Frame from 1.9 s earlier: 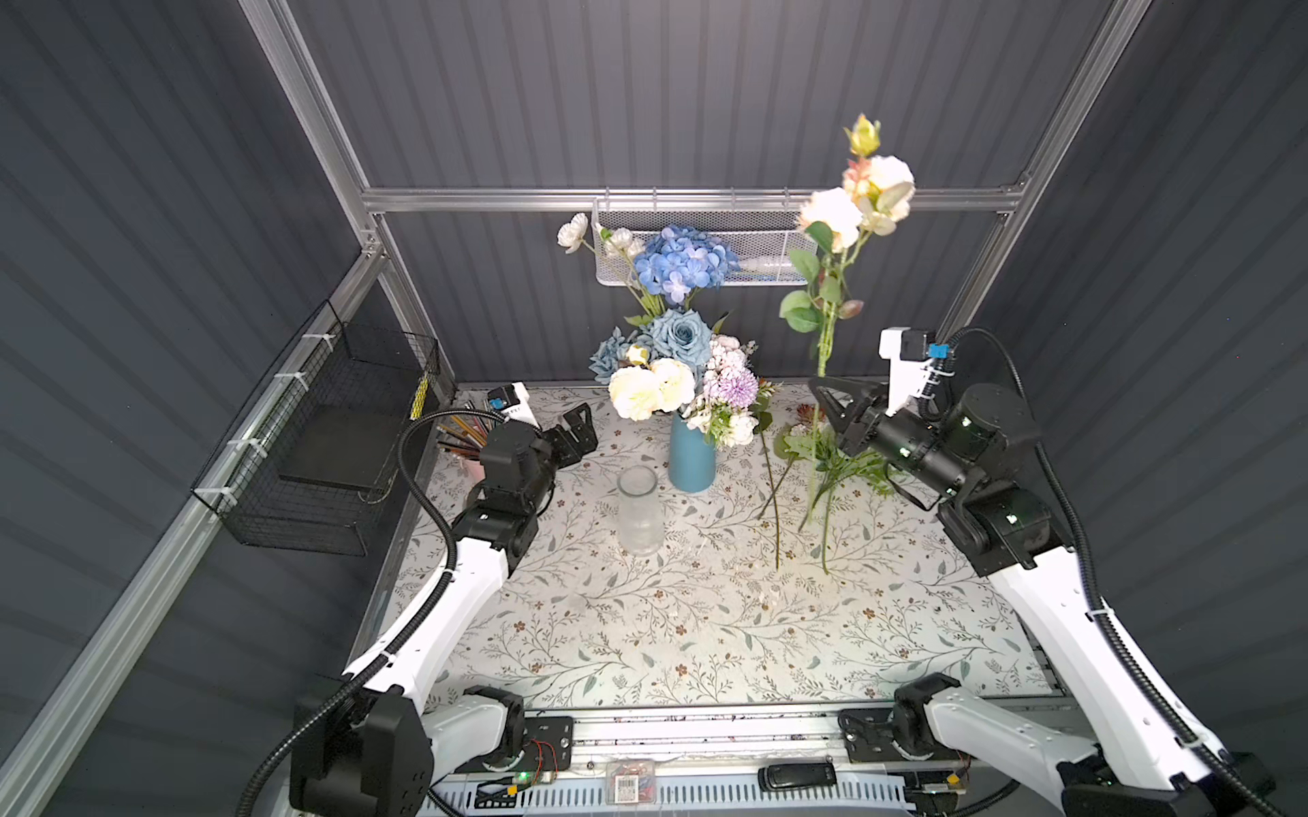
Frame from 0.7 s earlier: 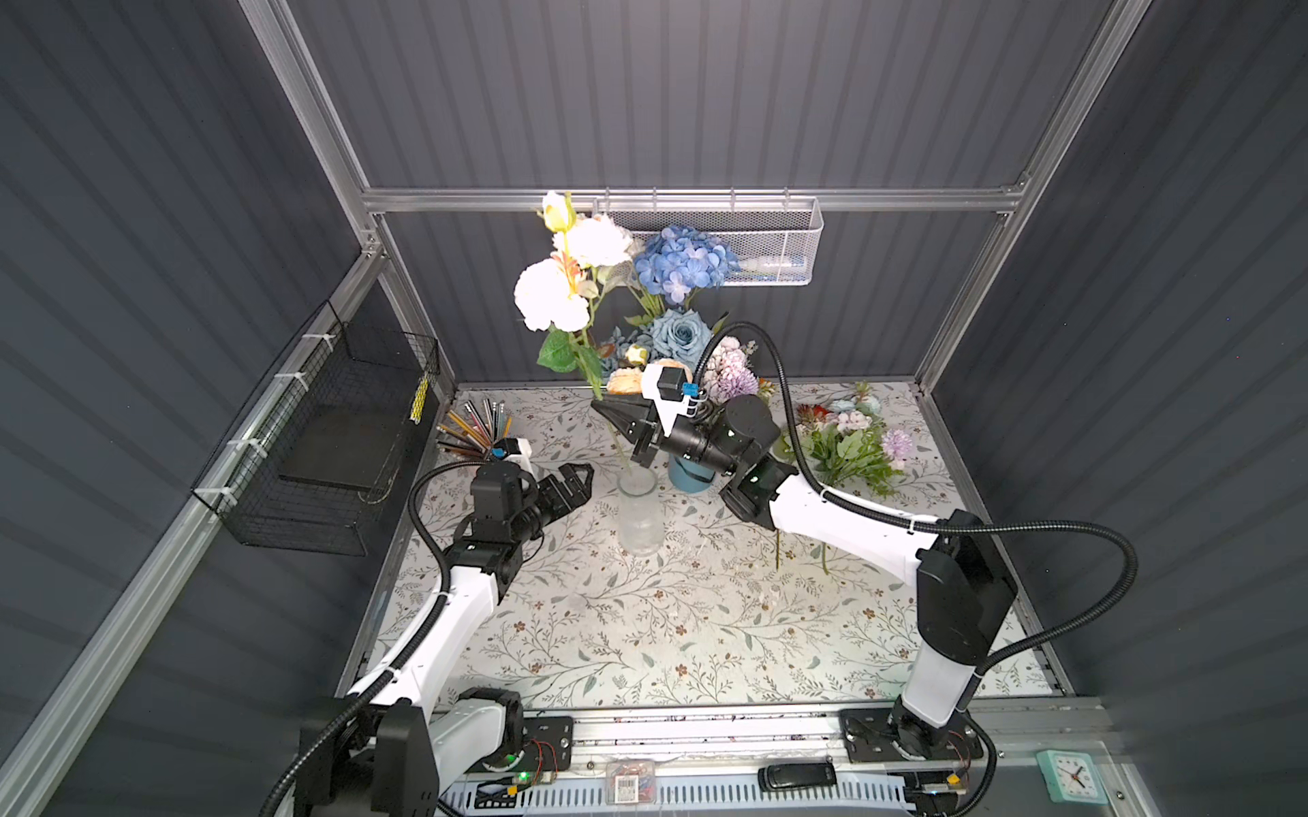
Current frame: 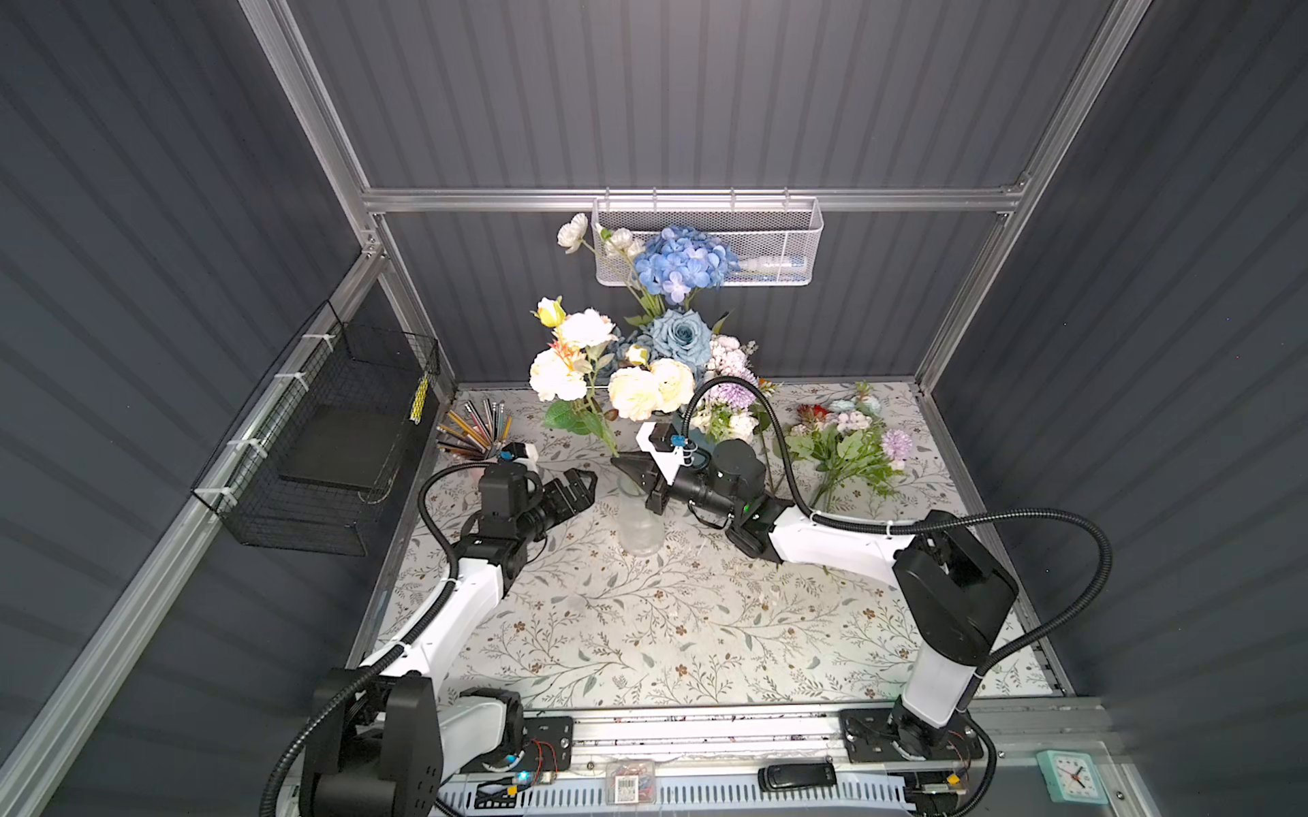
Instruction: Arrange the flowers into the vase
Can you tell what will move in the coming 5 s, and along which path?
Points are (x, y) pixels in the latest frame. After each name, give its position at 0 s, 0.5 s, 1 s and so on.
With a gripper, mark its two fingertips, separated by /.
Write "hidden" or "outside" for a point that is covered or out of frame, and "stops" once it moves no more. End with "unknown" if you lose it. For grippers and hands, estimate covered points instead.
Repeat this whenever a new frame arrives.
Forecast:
cream rose stem with yellow bud: (591, 398) (605, 421) (609, 431) stops
orange sunflower: (768, 439) (768, 439) (768, 439) (768, 439) (768, 439) (768, 439) (768, 439) (778, 421) (797, 408) (809, 372) (781, 319)
robot's left gripper: (557, 497)/(594, 476) (568, 492)/(603, 471) (570, 484)/(607, 467) (583, 491)/(625, 483) (579, 511)/(623, 504) (580, 509)/(625, 504) (579, 508)/(624, 504) (578, 500)/(623, 496) (570, 489)/(616, 476) (569, 493)/(614, 481) (581, 501)/(625, 494)
robot's right gripper: (612, 459)/(613, 457) (624, 476)/(632, 464) (658, 480)/(676, 456) (711, 501)/(734, 488) (756, 470)/(780, 472) (758, 447)/(779, 449) (758, 461)/(771, 463) (765, 464)/(767, 464) (790, 437)/(792, 438) (828, 431)/(830, 432) (769, 392)/(771, 391)

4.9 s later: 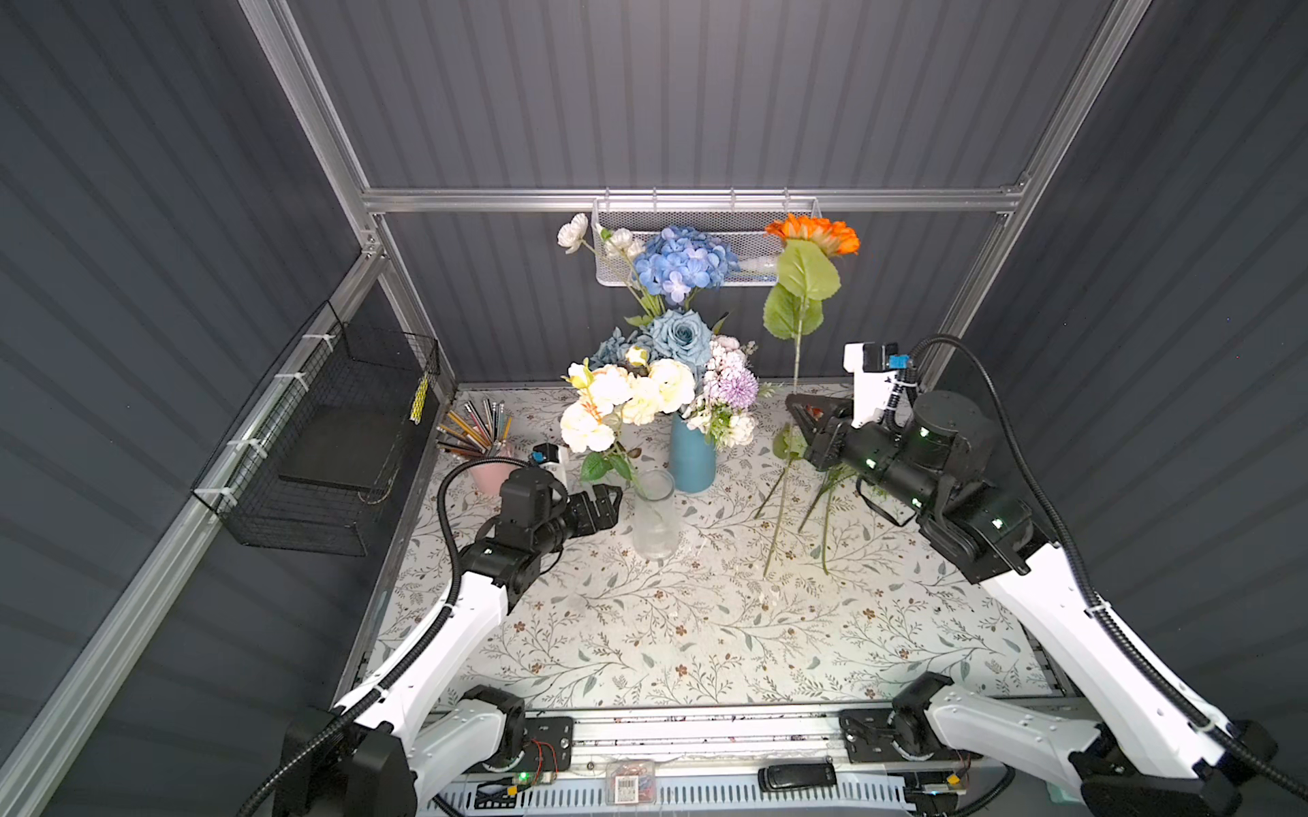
orange sunflower: (801, 327) (701, 286) (675, 277) (650, 295) (623, 356) (615, 394) (617, 425) (602, 444) (589, 444) stops
robot's left gripper: (577, 501)/(621, 492) (610, 500)/(647, 503) (587, 456)/(632, 455) (594, 440)/(637, 438) (595, 442)/(638, 440) (591, 466)/(635, 463) (598, 467)/(639, 468) (591, 460)/(633, 459) stops
robot's right gripper: (789, 398)/(791, 397) (707, 371)/(709, 370) (689, 351)/(691, 349) (651, 363)/(653, 361) (635, 427)/(636, 425) (633, 448)/(634, 447) (632, 469)/(634, 466) (623, 494)/(634, 474) (658, 483)/(681, 455) (747, 475)/(778, 468) (806, 499)/(831, 507)

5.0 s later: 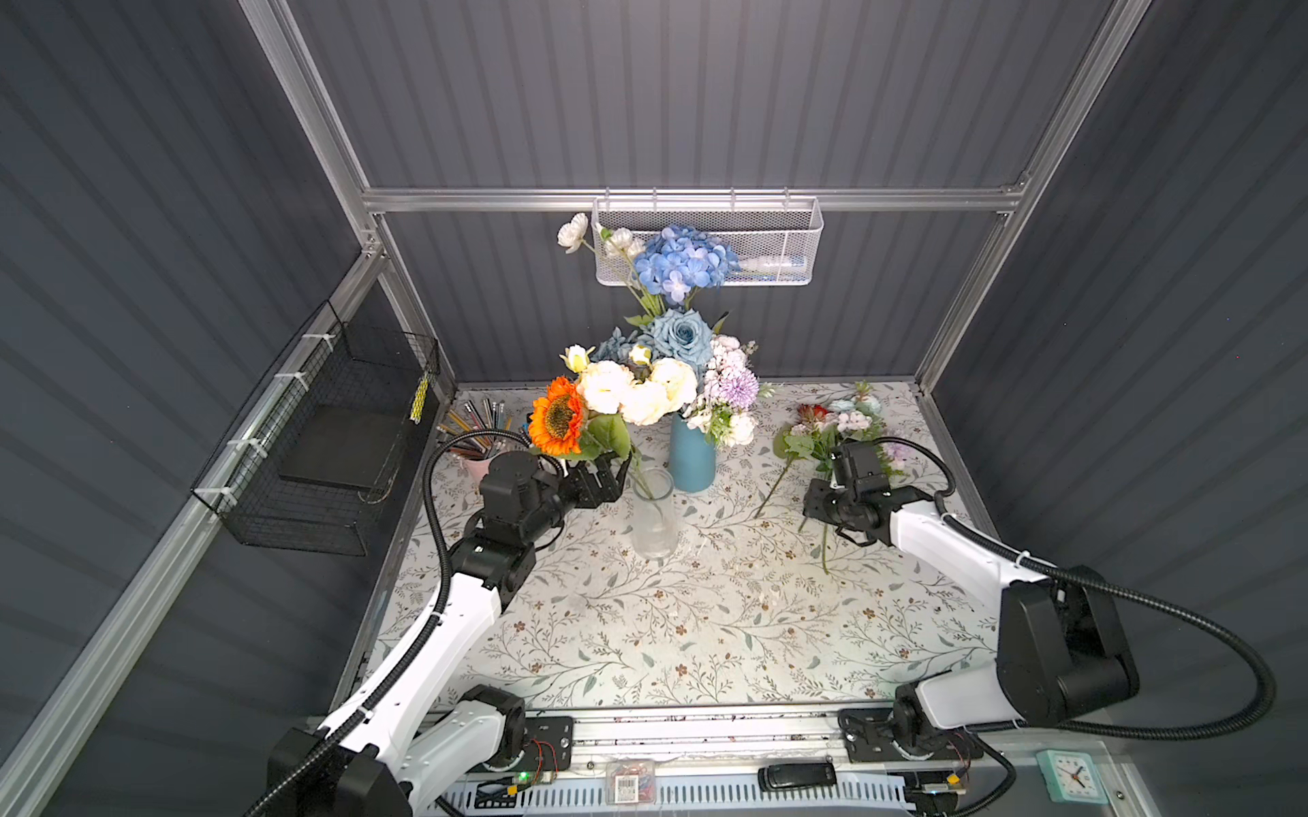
pink and lilac flower bunch: (852, 455) (852, 455) (852, 455) (849, 451) (860, 423) (855, 383) (775, 376) (677, 396) (650, 419) (643, 439) (633, 445)
robot's left gripper: (587, 456)/(629, 453) (588, 463)/(630, 460) (588, 461)/(630, 460) (587, 461)/(629, 459) (587, 461)/(629, 459) (586, 461)/(628, 460) (579, 470)/(624, 469) (569, 477)/(616, 475) (572, 473)/(619, 470) (576, 473)/(622, 472) (593, 496)/(633, 498)
robot's right gripper: (806, 499)/(831, 507) (805, 491)/(825, 502) (807, 482)/(824, 492) (818, 486)/(820, 488) (835, 463)/(838, 465) (844, 423)/(847, 425) (748, 422)/(750, 420) (657, 443)/(659, 439) (630, 452)/(632, 448) (633, 469)/(635, 466) (634, 477)/(636, 473)

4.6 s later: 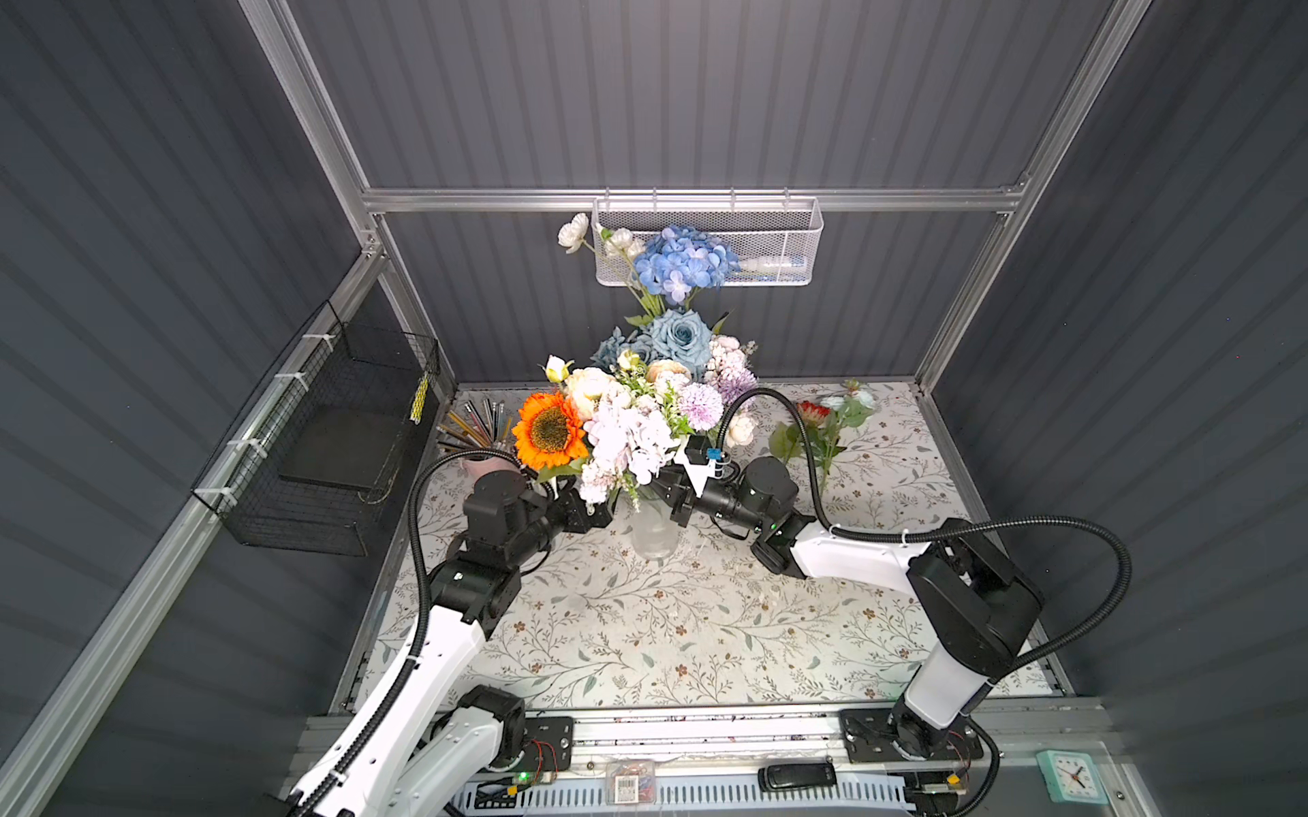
pink and lilac flower bunch: (642, 443) (631, 446) (620, 448) (616, 450) (623, 455) stops
pale blue rose stem: (836, 445) (836, 445) (836, 445) (836, 445) (836, 445) (836, 445) (836, 445) (836, 445) (836, 445) (838, 442) (840, 419)
robot's left gripper: (577, 477)/(622, 478) (598, 493)/(637, 495) (606, 478)/(643, 481) stops
robot's right gripper: (634, 472)/(636, 468) (633, 479)/(635, 476) (629, 482)/(631, 479) (625, 491)/(632, 480) (638, 506)/(652, 485) (700, 495)/(720, 477) (788, 468)/(815, 467) (819, 475)/(839, 482) (815, 476)/(831, 483) (822, 486)/(825, 488) (840, 475)/(843, 476)

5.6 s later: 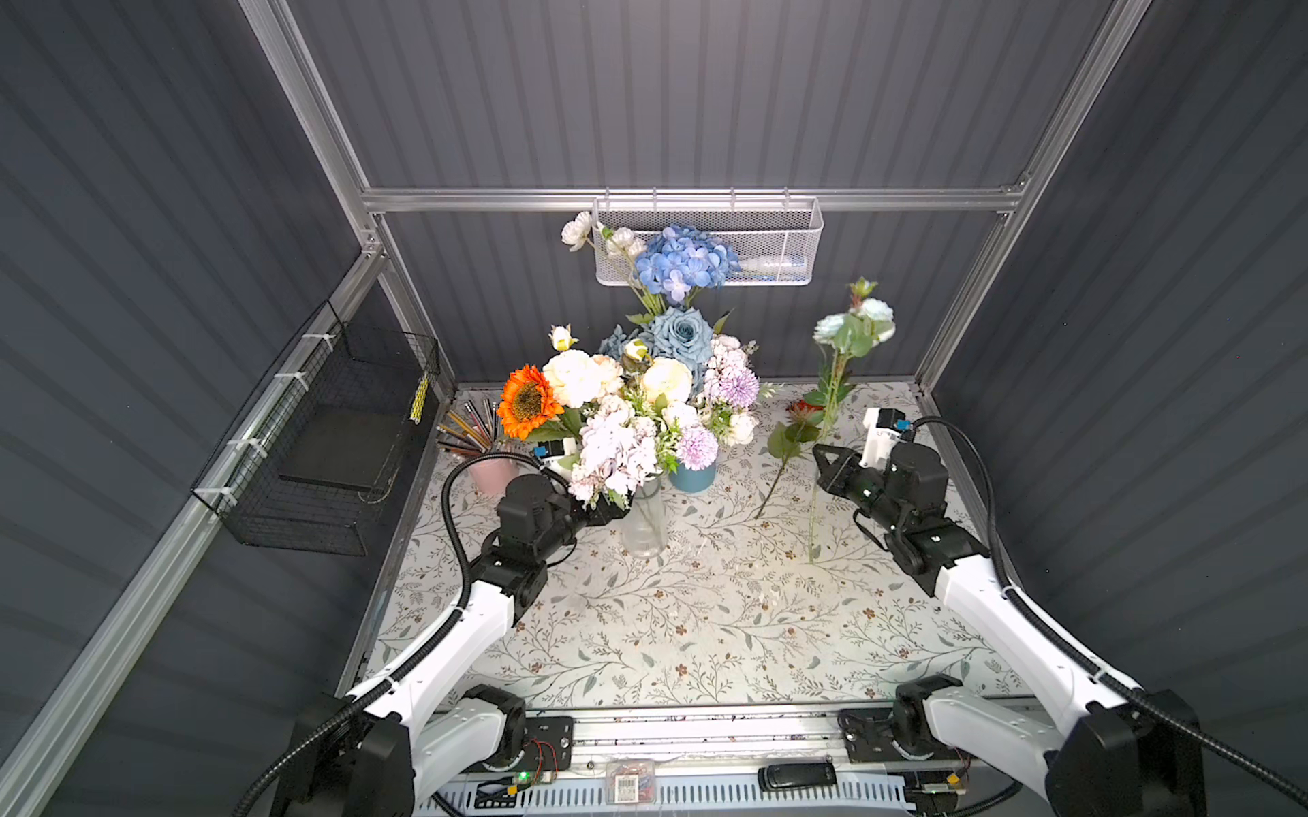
pale blue rose stem: (840, 378) (779, 356) (719, 352) (668, 358) (648, 381) (701, 471) (718, 436) (680, 411) (688, 415) (706, 431) (723, 447)
robot's right gripper: (817, 448)/(819, 448) (750, 433)/(752, 432) (668, 449)/(669, 446) (634, 425)/(636, 422) (629, 451)/(631, 448) (641, 479)/(646, 471) (648, 471)/(650, 469) (643, 457)/(645, 454) (650, 493)/(661, 481) (675, 492)/(694, 470) (677, 482)/(697, 459)

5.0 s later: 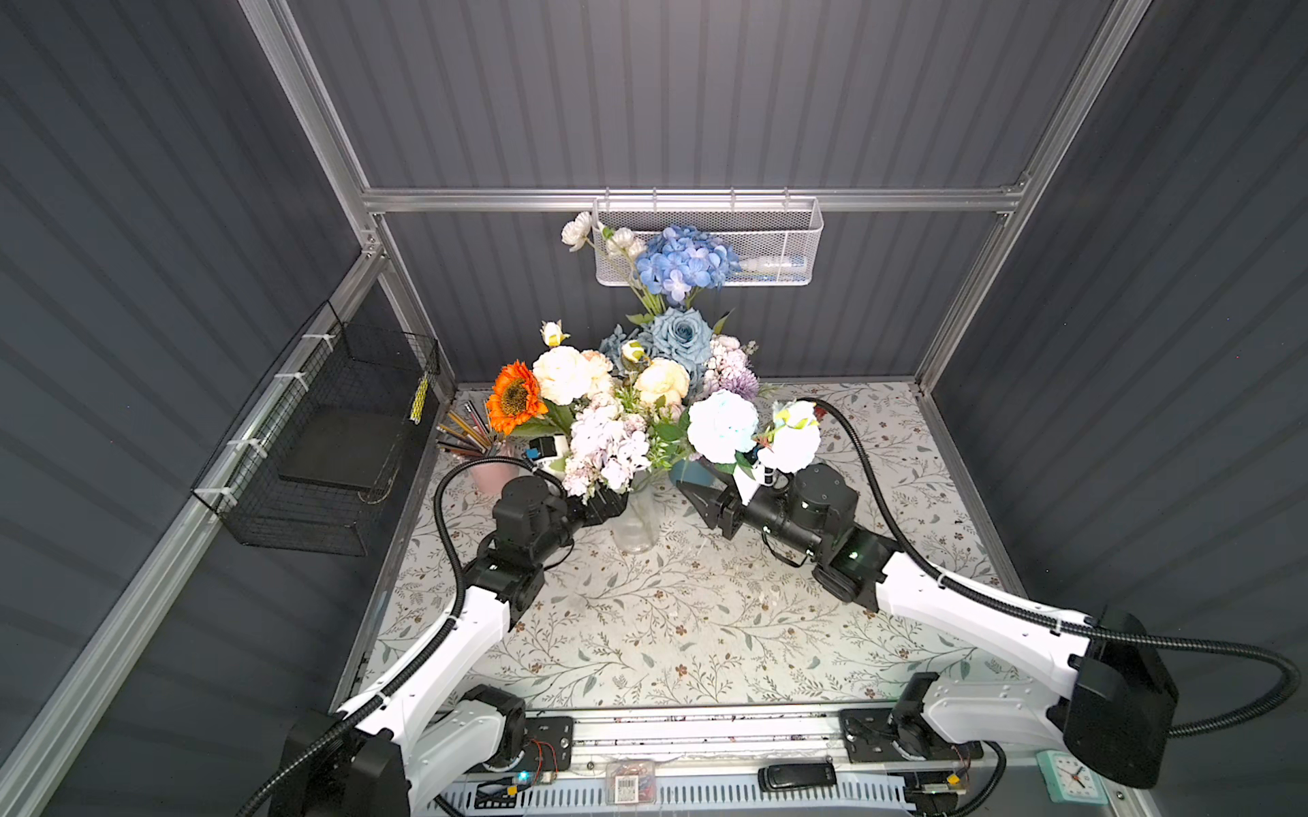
pale blue rose stem: (723, 447) (705, 476) (685, 507) (686, 507) (685, 493) (682, 471) (670, 462) stops
robot's right gripper: (677, 482)/(697, 459) (668, 496)/(687, 477) (691, 528)/(713, 509) (706, 537)/(724, 516) (662, 512)/(675, 488) (656, 468)/(661, 461) (650, 459)/(657, 452) (647, 467)/(653, 460) (680, 484)/(697, 470) (772, 476)/(799, 477) (791, 447)/(814, 457)

